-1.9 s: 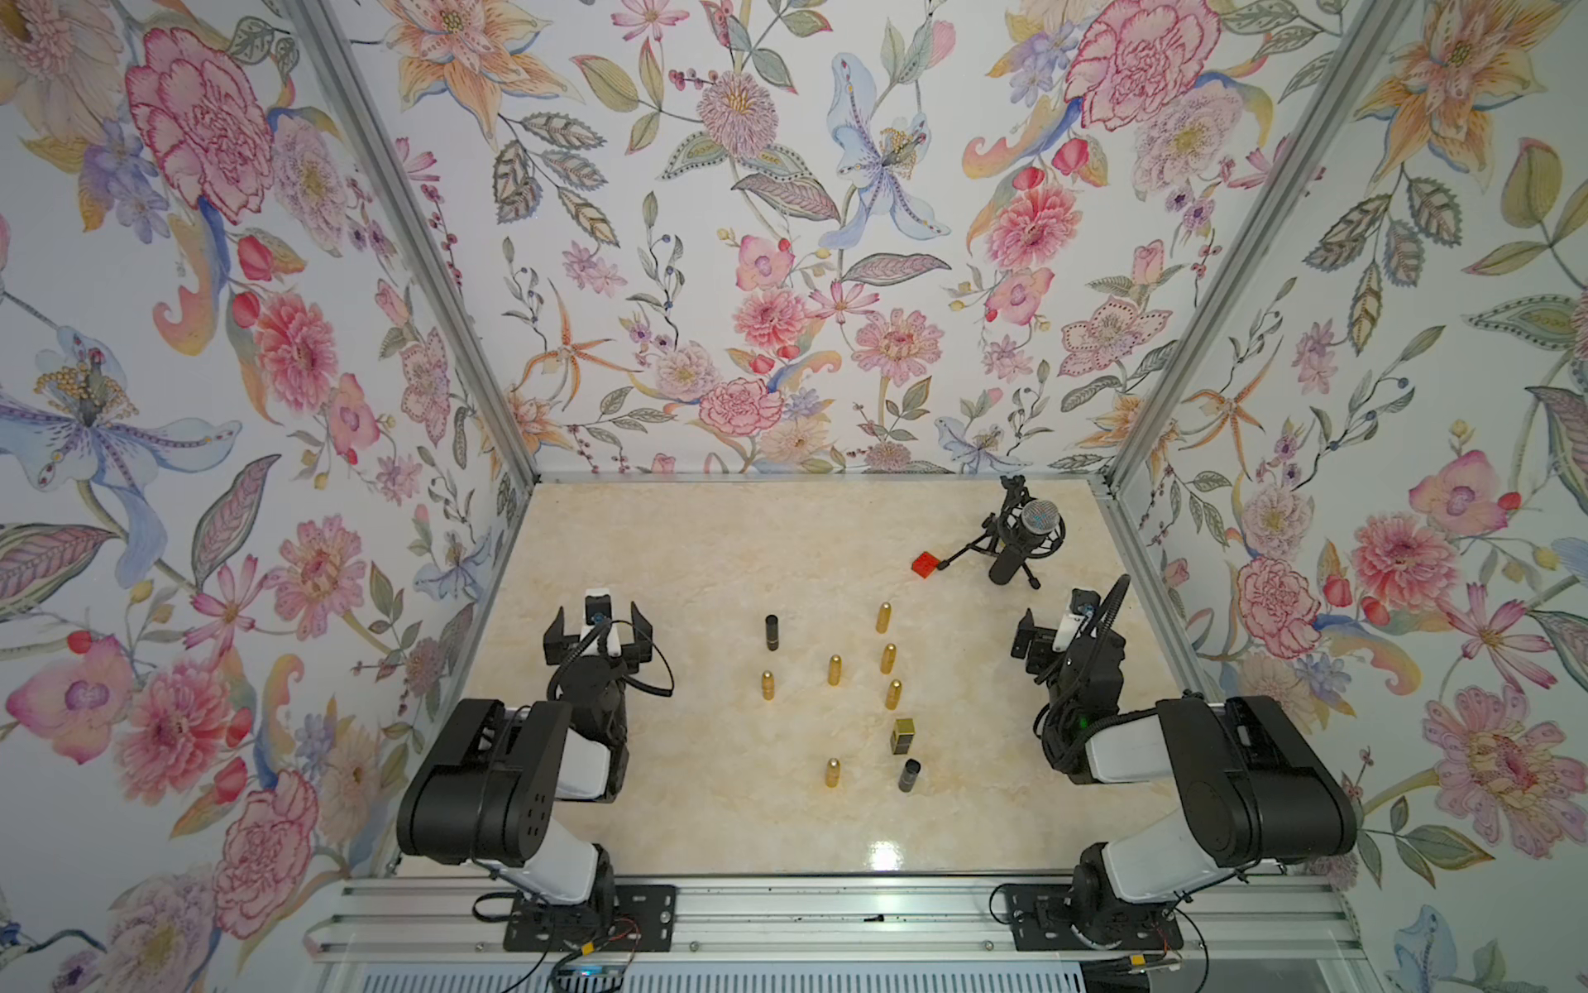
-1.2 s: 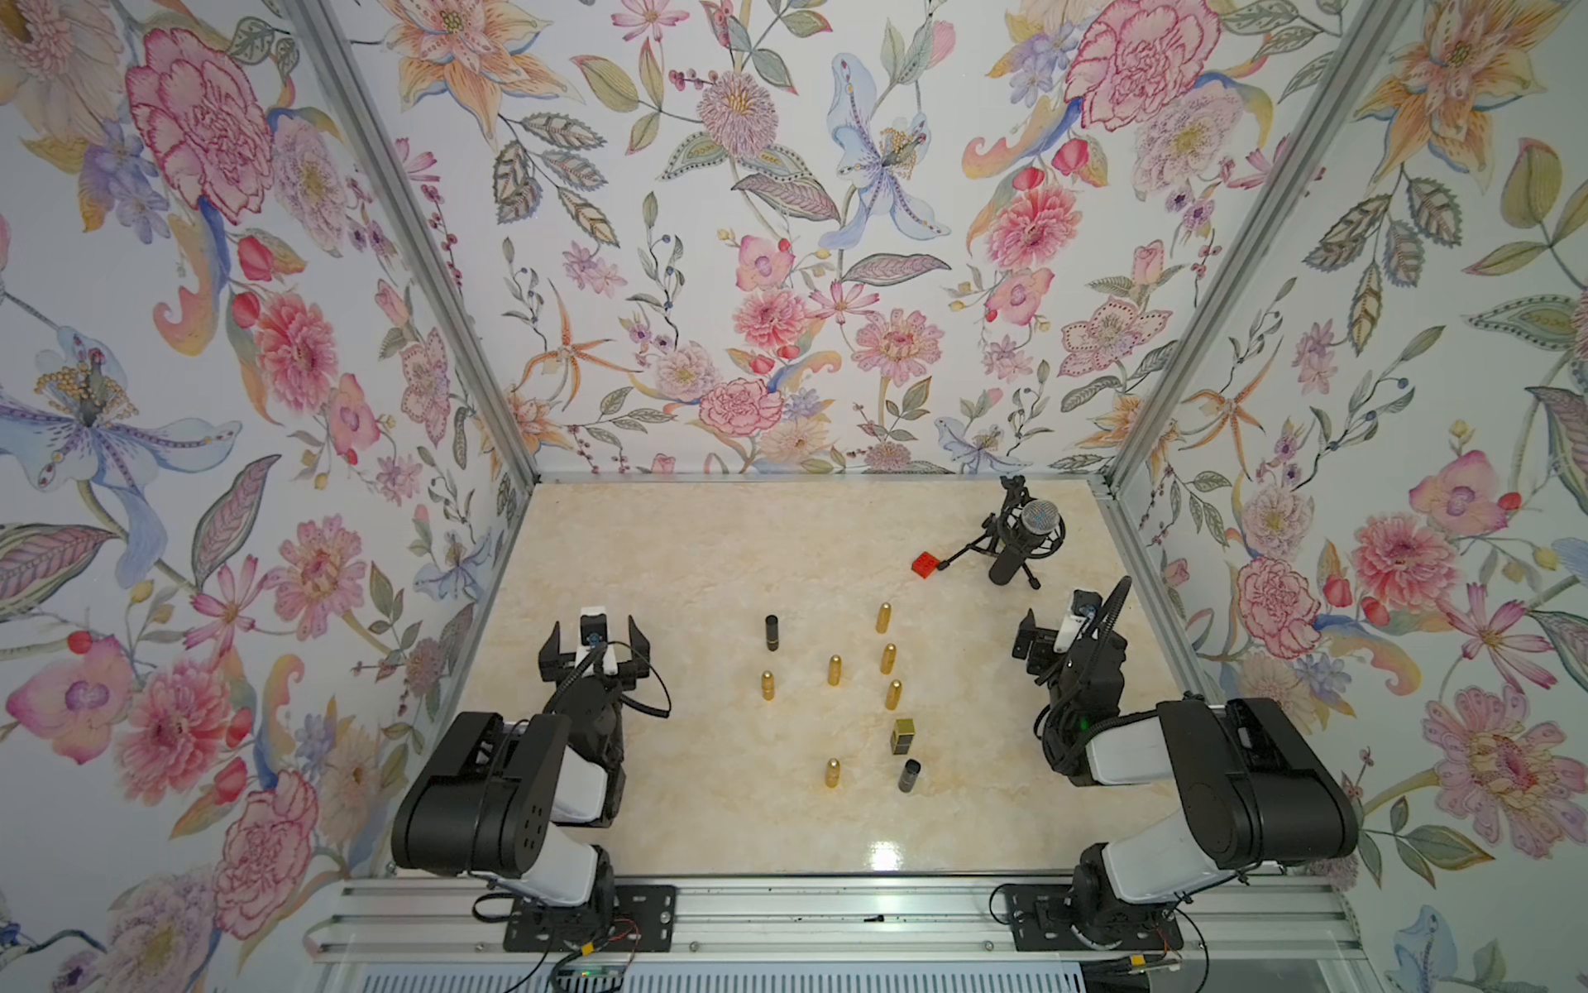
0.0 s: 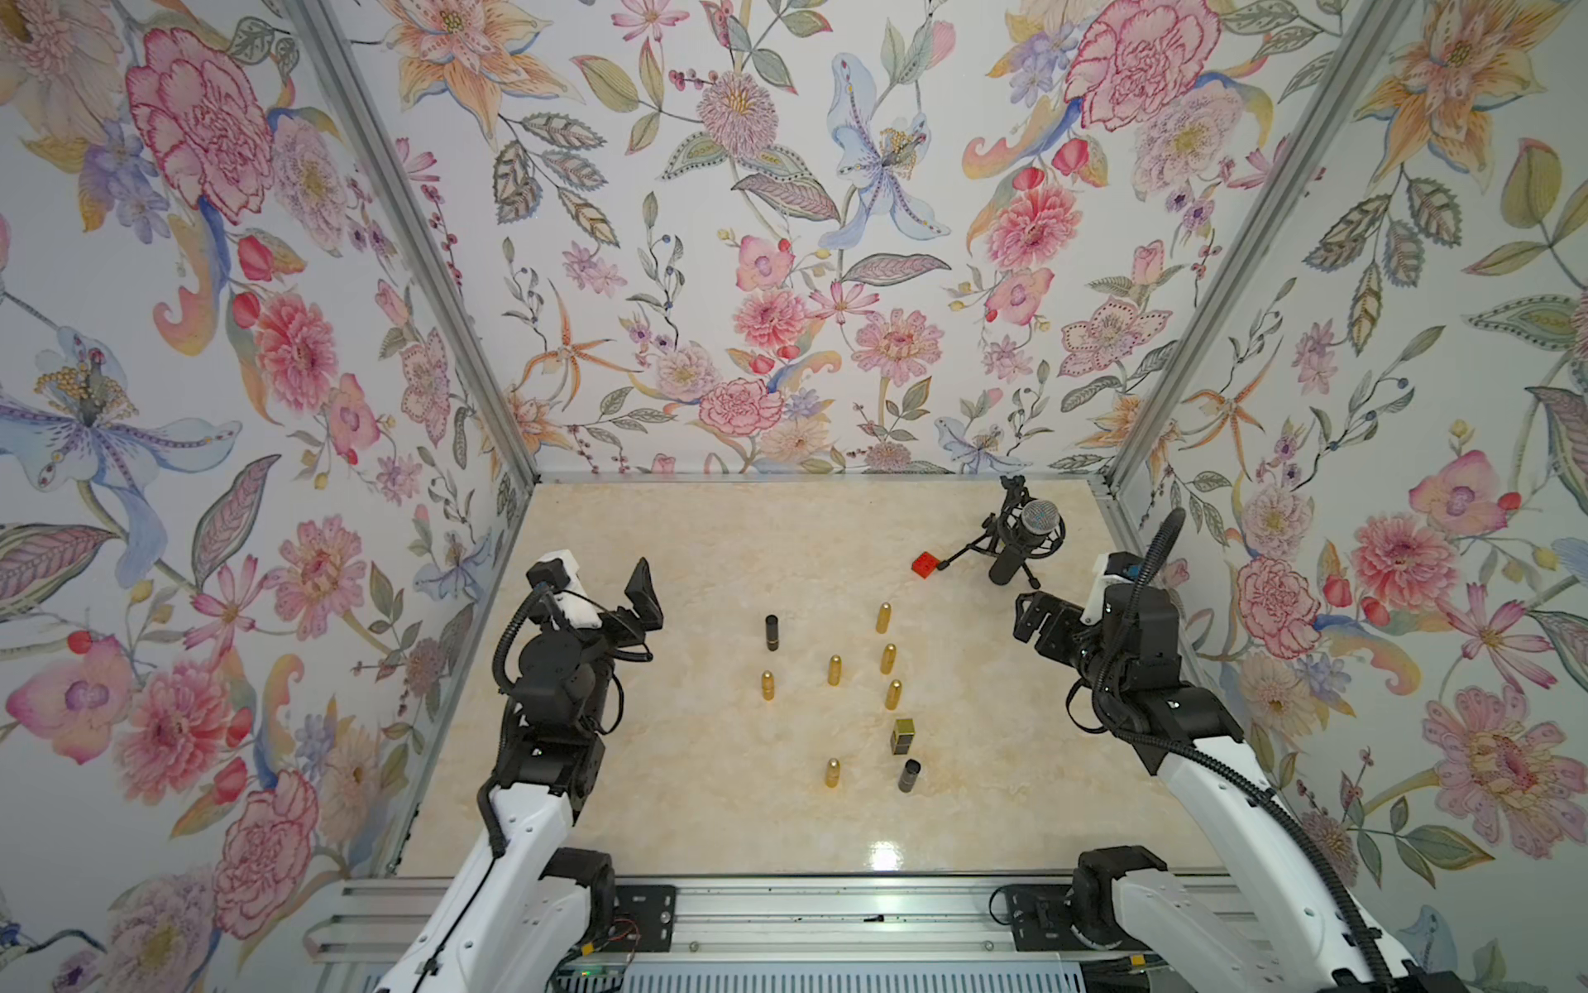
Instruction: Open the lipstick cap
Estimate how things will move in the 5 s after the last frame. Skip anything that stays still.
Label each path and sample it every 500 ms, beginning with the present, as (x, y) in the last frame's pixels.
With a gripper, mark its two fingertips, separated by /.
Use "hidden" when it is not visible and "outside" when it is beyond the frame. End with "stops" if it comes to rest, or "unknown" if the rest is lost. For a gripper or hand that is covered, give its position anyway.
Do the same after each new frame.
black lipstick cap: (911, 770) (911, 770) (911, 770) hidden hidden hidden hidden (893, 695) (881, 684) stops
black lipstick body: (908, 777) (908, 777) (908, 777) hidden hidden hidden hidden (886, 700) (873, 689) stops
left gripper: (571, 561)/(645, 556) (685, 620)/(744, 633) (777, 668)/(824, 695) (777, 670)/(824, 697) (777, 671)/(824, 699) (776, 672)/(823, 698) (771, 665)/(818, 689) (786, 663)/(827, 690) (818, 666)/(851, 695) (845, 667)/(874, 693) (856, 671)/(879, 690)
right gripper: (1020, 598)/(1082, 591) (951, 700)/(992, 693) (896, 782)/(921, 775) (896, 780)/(921, 775) (896, 778)/(921, 775) (895, 774)/(919, 772) (894, 758)/(911, 758) (889, 715)/(901, 721) (876, 679)/(885, 689) (869, 674)/(877, 686) (866, 671)/(873, 684)

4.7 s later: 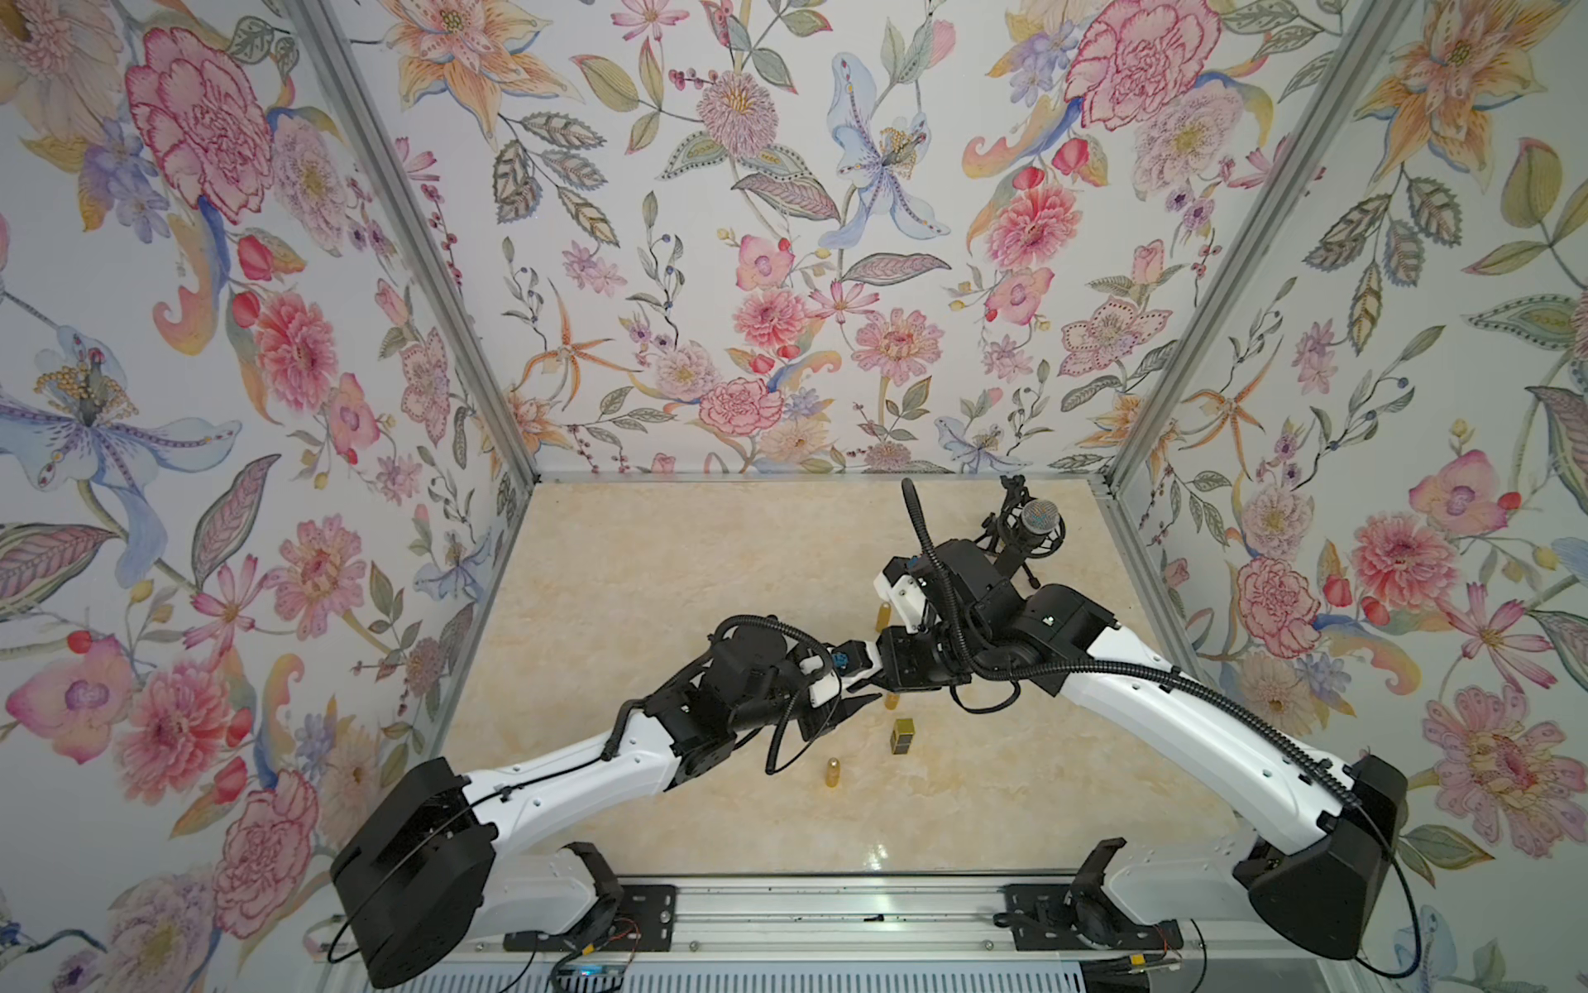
black lipstick cap: (871, 680) (871, 678) (868, 672) (867, 667) (863, 654) (860, 650) (858, 649) (856, 647) (852, 644) (867, 622) hidden
black lipstick body: (861, 685) (861, 685) (858, 680) (857, 675) (853, 664) (850, 660) (849, 659) (845, 658) (839, 658) (821, 664) (783, 634)
left gripper: (856, 668)/(883, 693) (856, 673)/(876, 688) (854, 673)/(866, 685) (853, 670)/(865, 680) (848, 659)/(861, 670) (846, 655)/(858, 668) (845, 655)/(857, 666) (840, 654)/(853, 665) (834, 653)/(846, 665) (815, 660)/(827, 671) (776, 634)/(791, 641)
right gripper: (866, 673)/(873, 685) (866, 670)/(873, 683) (863, 665)/(871, 677) (862, 659)/(870, 672) (856, 645)/(865, 659) (854, 643)/(863, 655) (852, 641)/(862, 654) (849, 639)/(859, 652) (846, 636)/(856, 649) (862, 614)/(872, 627) (854, 595)/(867, 601)

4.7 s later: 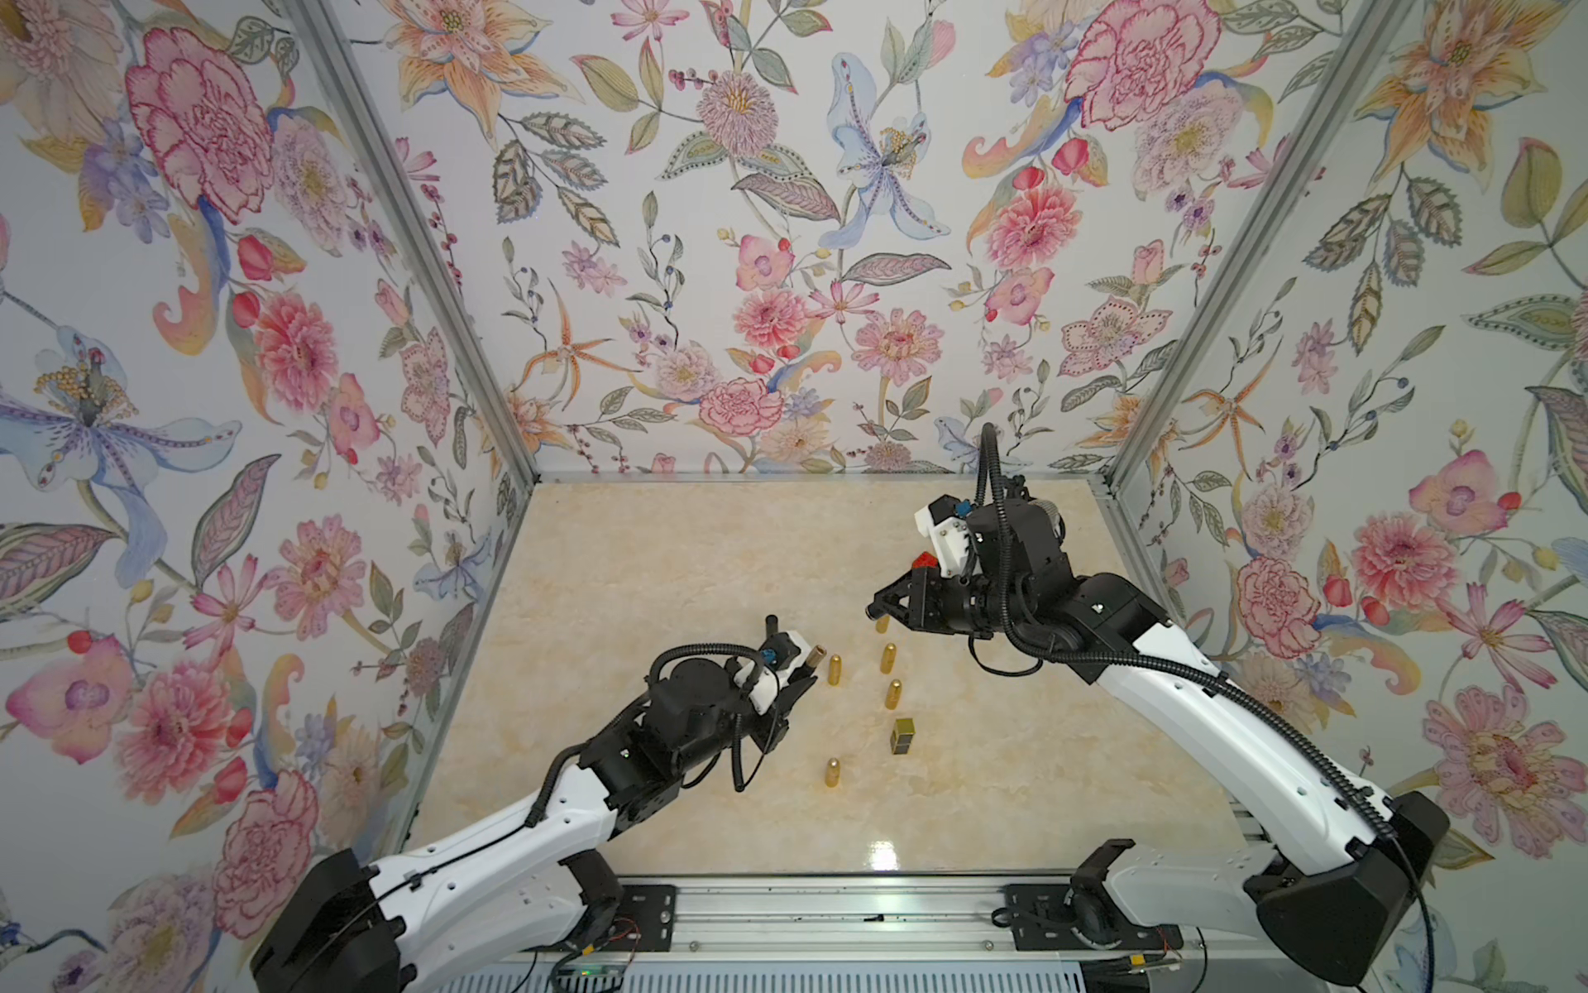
black lipstick cap: (878, 608) hidden hidden hidden hidden (809, 593) (809, 593) hidden hidden hidden hidden
black lipstick body: (811, 668) (764, 611) (752, 613) (752, 613) (752, 613) (754, 615) (776, 612) (790, 612) stops
left gripper: (804, 665)/(816, 675) (757, 613)/(774, 618) (744, 618)/(762, 623) (744, 618)/(762, 623) (744, 618)/(762, 623) (746, 618)/(764, 625) (768, 615)/(786, 624) (783, 614)/(800, 624) stops
right gripper: (873, 601)/(883, 613) (841, 591)/(856, 593) (811, 593)/(826, 596) (801, 595)/(818, 596) (797, 598)/(820, 596) (806, 578)/(831, 582) (807, 585)/(825, 605) (800, 593)/(816, 617) (790, 595)/(808, 616) stops

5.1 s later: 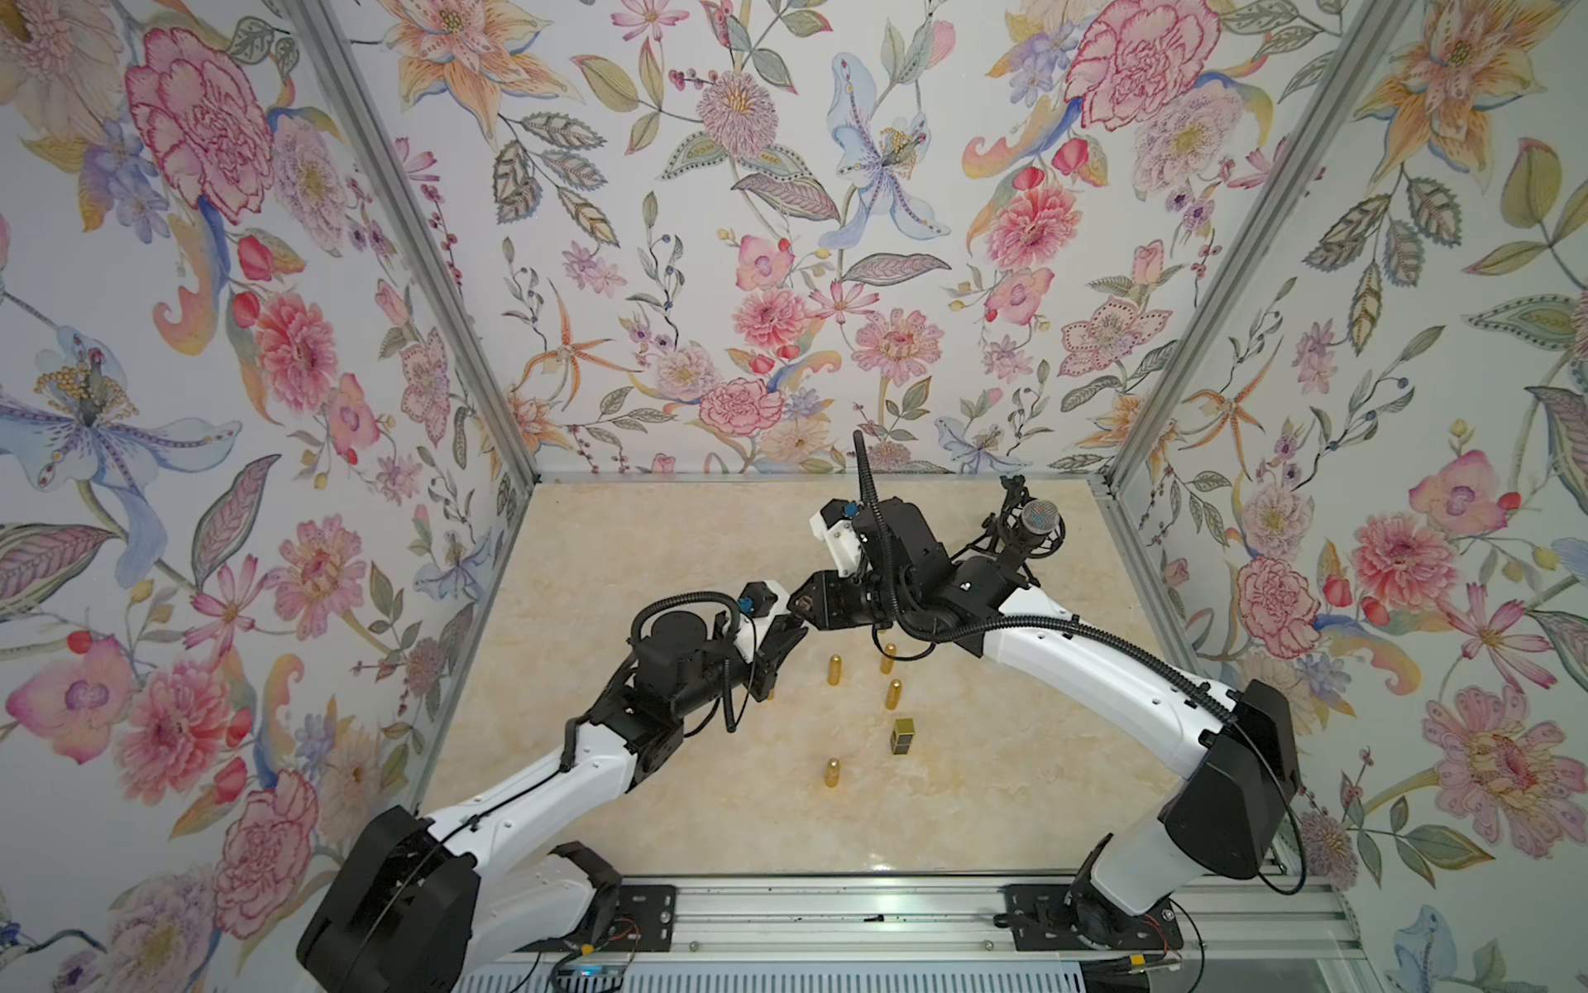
black lipstick body: (797, 613) (811, 596) (838, 585) (836, 597) hidden hidden (834, 593) stops
left gripper: (789, 616)/(809, 626) (767, 615)/(818, 640) (738, 611)/(793, 623) (730, 611)/(785, 618) (726, 612)/(781, 622) (724, 613)/(779, 623) (727, 612)/(782, 620) (744, 611)/(796, 625) (759, 611)/(809, 628) stops
right gripper: (791, 603)/(804, 613) (808, 585)/(820, 594) (833, 580)/(846, 582) (829, 590)/(844, 593) (825, 593)/(842, 593) (822, 593)/(843, 593) (842, 580)/(864, 581) (874, 584)/(898, 587) (867, 612)/(893, 614) stops

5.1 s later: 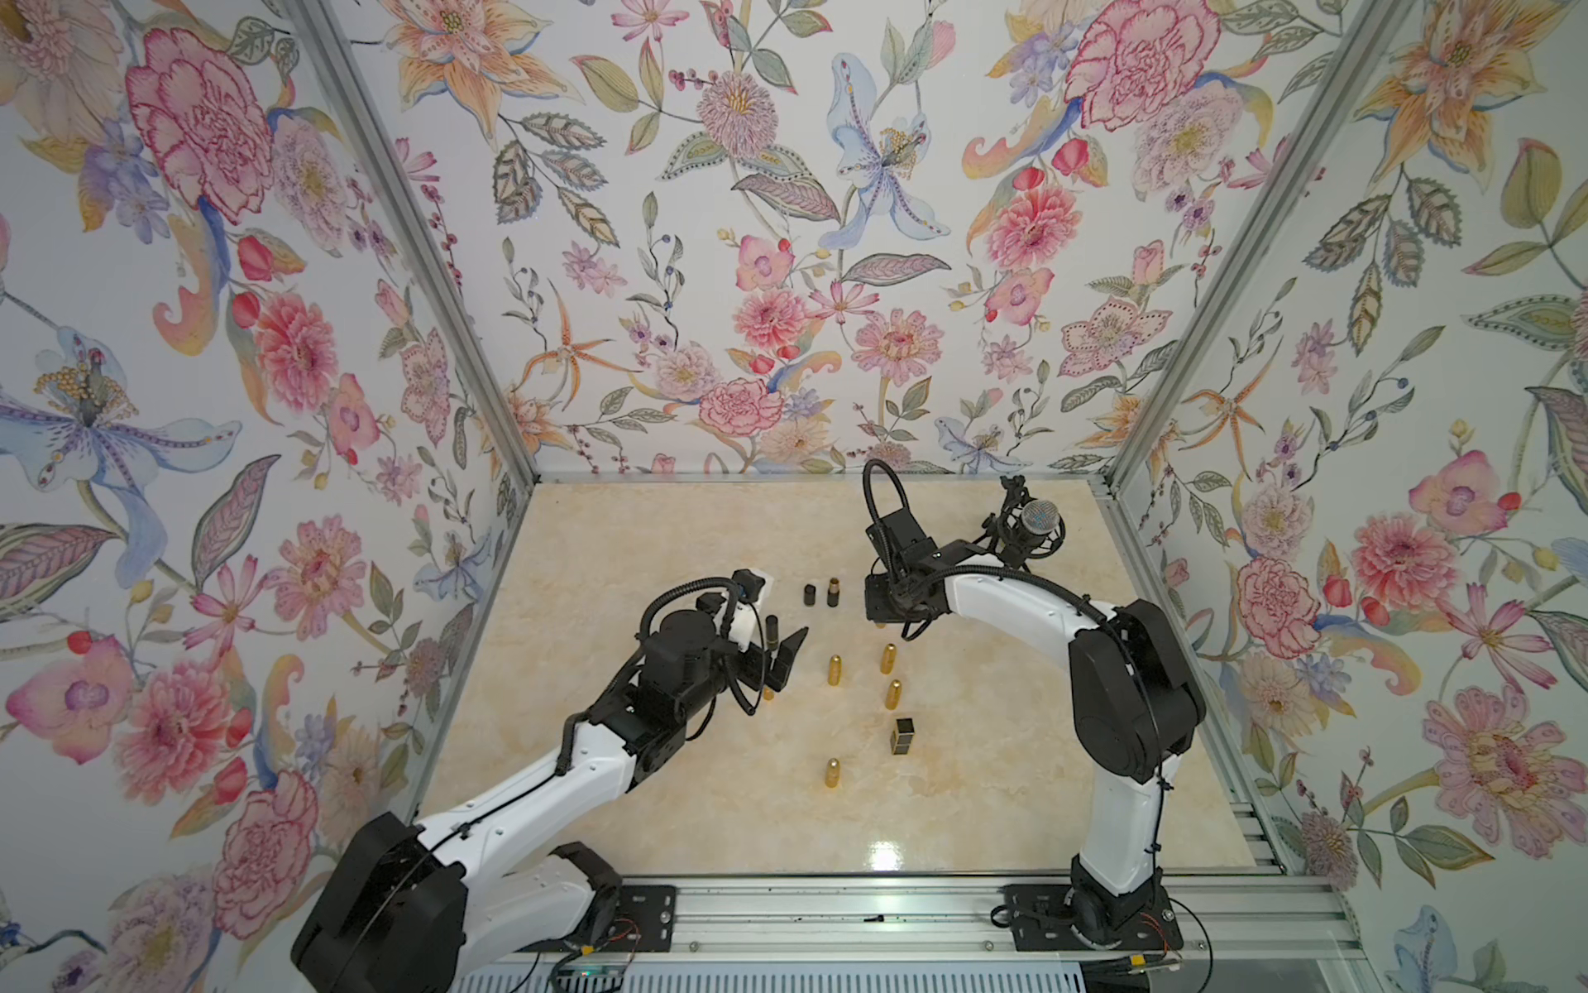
gold lipstick body: (881, 621) (862, 602) (841, 631) (841, 631) (841, 631) (839, 631) (839, 631) (836, 631) (830, 637) (820, 631) (810, 621)
left gripper: (759, 611)/(809, 626) (791, 619)/(831, 644) (826, 621)/(856, 648) (833, 628)/(849, 641) (834, 628)/(846, 640) (832, 628)/(844, 640) (831, 628)/(844, 640) (828, 632)/(840, 641) (823, 639)/(835, 649) (812, 634)/(827, 641) (802, 624)/(819, 631)
right gripper: (873, 611)/(888, 613) (865, 588)/(875, 601) (846, 613)/(856, 628) (846, 613)/(856, 628) (846, 613)/(856, 628) (844, 613)/(854, 628) (844, 613)/(854, 628) (849, 605)/(856, 620) (868, 582)/(876, 595) (896, 587)/(906, 595) (887, 598)/(901, 600)

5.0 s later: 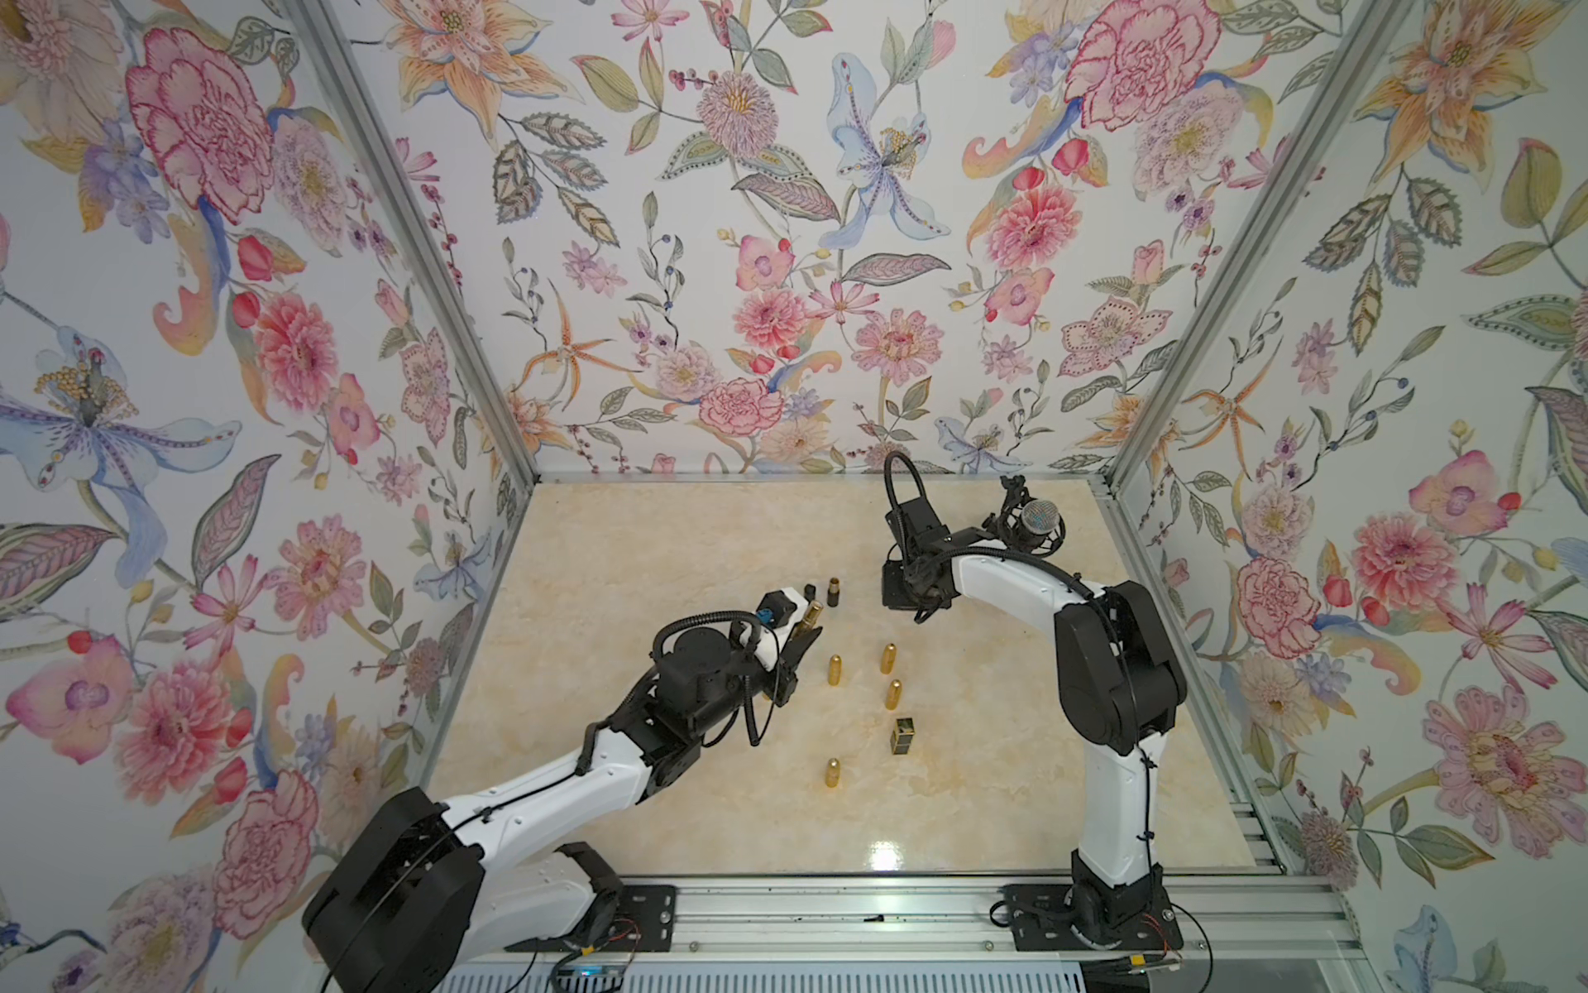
gold lipstick body: (809, 621) (807, 616) (806, 616) (809, 615) (822, 610) (826, 608) (826, 608) (826, 608) (829, 608) (840, 606) (852, 604)
left gripper: (801, 623)/(819, 631) (799, 621)/(817, 626) (799, 621)/(816, 626) (801, 620)/(819, 625) (812, 615)/(832, 623) (816, 611)/(834, 621) (816, 611)/(834, 621) (815, 610)/(835, 621) (807, 608)/(838, 623) (785, 606)/(825, 620) (763, 604)/(812, 617)
right gripper: (886, 598)/(901, 601) (881, 600)/(898, 601) (879, 599)/(902, 599) (877, 592)/(897, 598) (845, 598)/(858, 618) (821, 596)/(836, 617) (821, 598)/(834, 611) (821, 598)/(834, 611) (823, 598)/(836, 610) (834, 599)/(848, 608) (845, 600)/(859, 605)

